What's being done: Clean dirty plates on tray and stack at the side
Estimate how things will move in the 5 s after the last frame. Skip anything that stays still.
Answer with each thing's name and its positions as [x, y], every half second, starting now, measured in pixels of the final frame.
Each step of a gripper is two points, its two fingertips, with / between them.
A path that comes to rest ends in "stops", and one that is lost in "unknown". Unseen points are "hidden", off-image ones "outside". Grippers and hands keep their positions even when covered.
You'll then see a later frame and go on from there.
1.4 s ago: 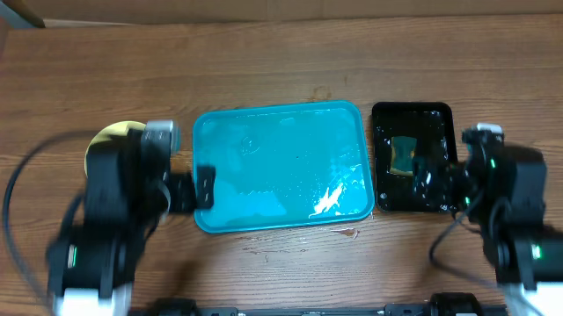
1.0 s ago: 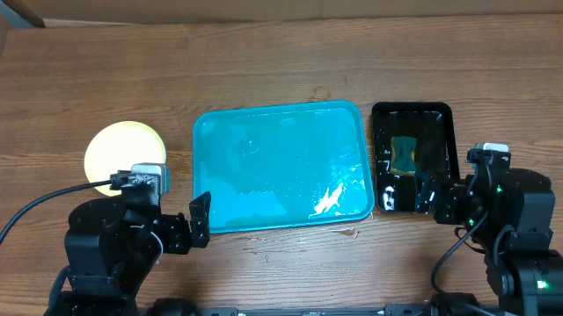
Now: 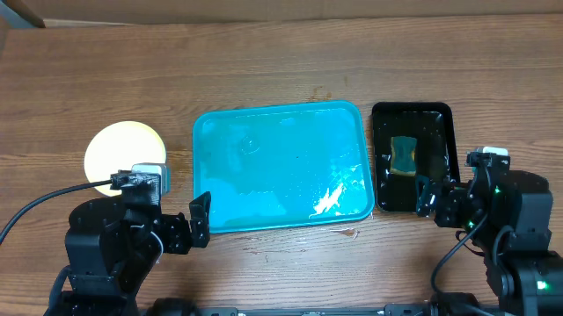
robot's left gripper: [155, 191]/[208, 195] [155, 192]/[208, 195] [155, 192]/[208, 195] [155, 192]/[208, 195] [155, 192]/[208, 195] [155, 192]/[208, 195] [154, 182]/[207, 187] [161, 172]/[213, 181] [173, 176]/[221, 186] [175, 181]/[222, 191] [175, 181]/[222, 191]
robot's right gripper: [419, 186]/[469, 187] [421, 168]/[473, 162] [414, 174]/[465, 166] [404, 183]/[453, 174] stops

